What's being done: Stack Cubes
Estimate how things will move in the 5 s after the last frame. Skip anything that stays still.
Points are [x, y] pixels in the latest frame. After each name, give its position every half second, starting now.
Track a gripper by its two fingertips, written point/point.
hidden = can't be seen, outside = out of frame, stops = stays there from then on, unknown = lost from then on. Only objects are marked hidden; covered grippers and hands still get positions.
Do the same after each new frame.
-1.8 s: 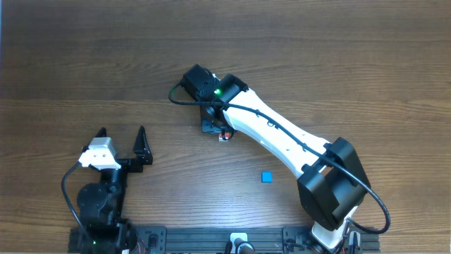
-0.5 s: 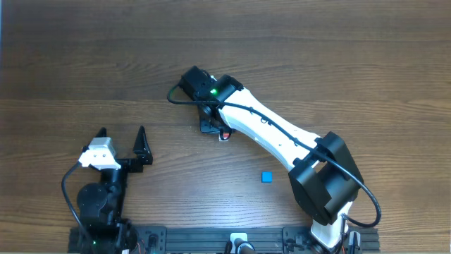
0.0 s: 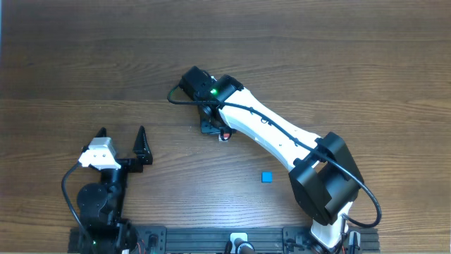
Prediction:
robot's right gripper: [221, 126]/[226, 126] [221, 126]/[226, 126] [222, 128]/[227, 127] [221, 127]/[226, 126] [221, 127]/[225, 126] [221, 127]/[225, 126] [221, 128]/[226, 127] [216, 129]/[231, 127] [208, 131]/[240, 127] [218, 149]/[253, 143] [240, 178]/[273, 176]

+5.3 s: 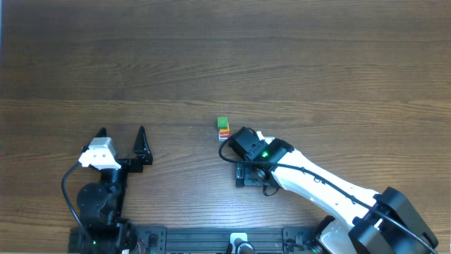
robot's right gripper: [245, 177]/[278, 178] [246, 176]/[274, 177] [255, 178]/[270, 178] [258, 178]/[267, 178] [260, 178]/[265, 178] [251, 163]/[256, 163] [225, 122]/[231, 121] [221, 120]/[227, 120] stops

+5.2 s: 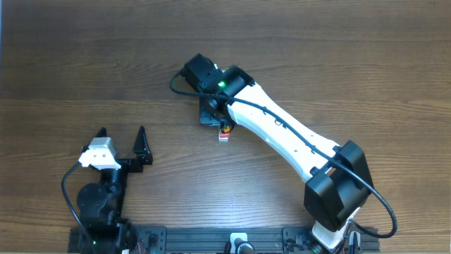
robot's right gripper: [218, 117]/[224, 117] [219, 118]/[225, 118] [219, 122]/[224, 122] [219, 122]/[224, 122] [217, 123]/[226, 122] [206, 124]/[237, 122] [198, 98]/[232, 92] [269, 73]/[313, 69] [313, 137]/[352, 140] [307, 138]/[346, 134] [300, 132]/[336, 127]

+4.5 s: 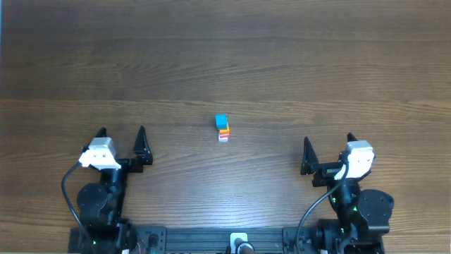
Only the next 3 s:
robot's right gripper: [307, 138]/[346, 134] [300, 132]/[336, 127] stops

